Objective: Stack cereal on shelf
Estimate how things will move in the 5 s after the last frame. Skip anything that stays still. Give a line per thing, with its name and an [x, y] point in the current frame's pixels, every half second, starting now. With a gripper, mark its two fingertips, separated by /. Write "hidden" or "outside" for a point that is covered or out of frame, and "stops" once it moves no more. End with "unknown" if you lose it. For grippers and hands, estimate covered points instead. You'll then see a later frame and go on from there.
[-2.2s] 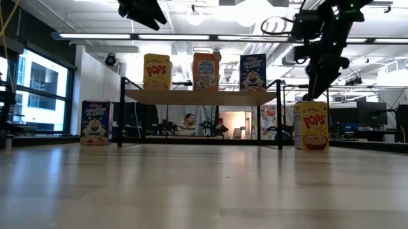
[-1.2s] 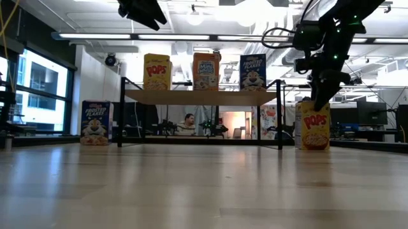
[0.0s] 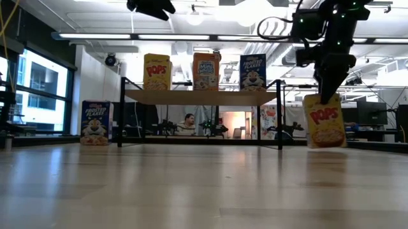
yellow Pops cereal box: [324, 122] [326, 119] [302, 106] [261, 68] [241, 47] [236, 52] [230, 58] [223, 66] [218, 70] [214, 73] [210, 76]
robot's left gripper: [168, 19]/[174, 13] [168, 17]/[175, 12] [168, 18]/[174, 13] [168, 18]/[174, 12] [168, 17]/[174, 12] [169, 18]/[174, 10] [174, 24]/[175, 10] [183, 37]/[181, 24] [192, 48]/[190, 37] [197, 62]/[196, 52] [196, 64]/[195, 57]
robot's right gripper: [319, 113]/[317, 113] [320, 109]/[317, 111] [302, 95]/[300, 100] [261, 57]/[260, 65] [248, 28]/[247, 37] [231, 40]/[230, 46] [221, 38]/[220, 44] [214, 48]/[213, 54] [207, 63]/[207, 68] [200, 63]/[201, 68] [201, 63]/[201, 68]

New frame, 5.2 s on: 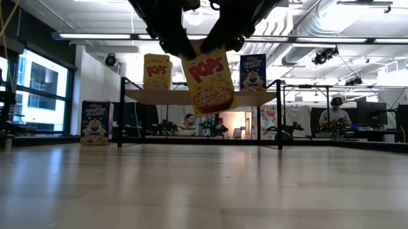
yellow Pops cereal box: [208, 77] [205, 79] [201, 82] [184, 73] [164, 62] [159, 55] [152, 45] [150, 52] [152, 66] stops
robot's left gripper: [196, 64]/[194, 58] [196, 63]/[195, 58] [193, 66]/[191, 61] [179, 62]/[177, 57] [158, 50]/[155, 47] [150, 52]/[148, 51] [147, 29]/[145, 27] [145, 45]/[143, 44] [147, 56]/[145, 55] stops
robot's right gripper: [201, 64]/[201, 68] [201, 63]/[201, 68] [202, 60]/[201, 68] [215, 28]/[213, 40] [221, 14]/[218, 26] [220, 19]/[218, 29] stops

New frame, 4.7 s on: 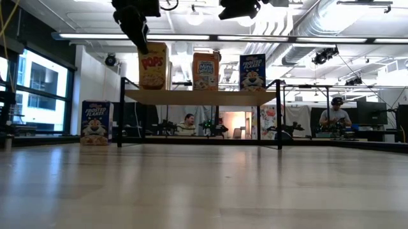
robot's left gripper: [148, 55]/[146, 54] [148, 55]/[146, 54] [148, 58]/[146, 57] [149, 59]/[148, 57] [148, 60]/[146, 59] [147, 57]/[145, 55] [140, 47]/[140, 46] [117, 44]/[116, 45] [101, 71]/[100, 73] [98, 82]/[97, 83] [97, 88]/[96, 89]

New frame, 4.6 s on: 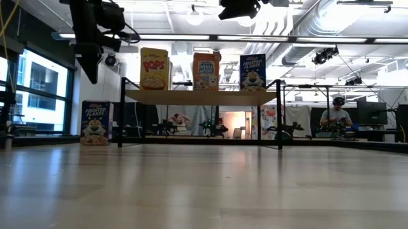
blue Frosted Flakes cereal box: [97, 123] [97, 123] [97, 123] [97, 123] [97, 123] [97, 123] [96, 122] [90, 120] [91, 118] [85, 114] [83, 102]
robot's left gripper: [96, 82]/[95, 84] [97, 88]/[96, 89] [98, 94]/[97, 96] [99, 100]/[98, 103] [97, 105]/[97, 107] [96, 106]/[96, 109] [95, 107]/[95, 109] [87, 105]/[87, 106] [87, 102]/[88, 102] [83, 99]/[83, 97] [80, 86]/[79, 83]

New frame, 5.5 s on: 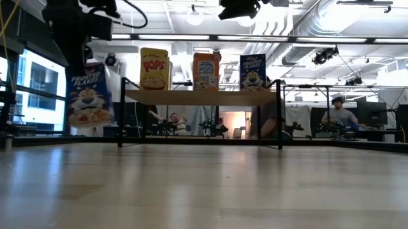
blue Frosted Flakes cereal box: [90, 95] [105, 84] [121, 68] [134, 57] [143, 54] [152, 51] [161, 46] [171, 38] [177, 31] [180, 29] [180, 29]
robot's left gripper: [85, 80]/[82, 77] [98, 70]/[95, 64] [114, 54]/[110, 46] [120, 45]/[116, 35] [123, 51]/[118, 41] [132, 45]/[127, 35] [147, 35]/[143, 25] [154, 32]/[151, 24] [160, 28]/[157, 19] [162, 25]/[159, 16] [163, 23]/[160, 15]
robot's right gripper: [220, 19]/[218, 29] [220, 19]/[217, 28] [215, 11]/[213, 21] outside/[208, 6] [201, 7]/[199, 20] [186, 23]/[186, 35] [176, 21]/[182, 36] [174, 20]/[181, 34] [174, 19]/[180, 34] stops

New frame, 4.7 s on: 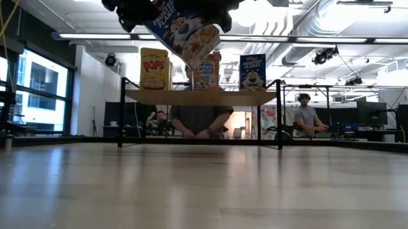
blue Frosted Flakes cereal box: [180, 29] [180, 29] [180, 29] [190, 29] [211, 26] [233, 24] [244, 29] [248, 40] [252, 50] [252, 57] [252, 63]
robot's left gripper: [162, 24]/[160, 16] [163, 23]/[161, 13] [164, 23]/[161, 11] [165, 25]/[161, 10] [160, 10]/outside [158, 6]/outside [158, 6]/outside [161, 1]/outside [161, 10]/outside [162, 16]/[163, 4] [162, 16]/[164, 4]
robot's right gripper: [175, 21]/[179, 31] [175, 21]/[179, 31] [176, 22]/[179, 32] [177, 25]/[181, 35] [188, 28]/[191, 35] [219, 16]/[222, 20] [254, 19]/[255, 24] [265, 33]/[266, 38] [256, 44]/[256, 48] [254, 57]/[254, 60] [255, 65]/[256, 69]

